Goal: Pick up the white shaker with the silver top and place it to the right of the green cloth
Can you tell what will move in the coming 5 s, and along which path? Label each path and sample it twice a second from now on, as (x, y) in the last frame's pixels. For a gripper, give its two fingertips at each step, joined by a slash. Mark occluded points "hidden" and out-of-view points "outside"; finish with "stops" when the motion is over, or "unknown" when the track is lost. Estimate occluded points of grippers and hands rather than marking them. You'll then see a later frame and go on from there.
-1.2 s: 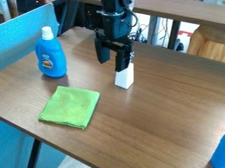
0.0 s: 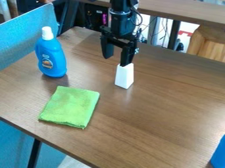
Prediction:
white shaker with silver top: (124, 74) (124, 74) (123, 74) (122, 72) (133, 80) (146, 110) (137, 121) (131, 128) stops
black robot gripper: (109, 57)/(125, 65) (111, 61)/(127, 69) (113, 65)/(126, 71) (112, 65)/(124, 70) (122, 72)/(134, 79) (134, 98)/(148, 109) (126, 109)/(140, 120) (119, 117)/(134, 130) (119, 114)/(137, 132) (138, 94)/(156, 110) (131, 83)/(145, 100)

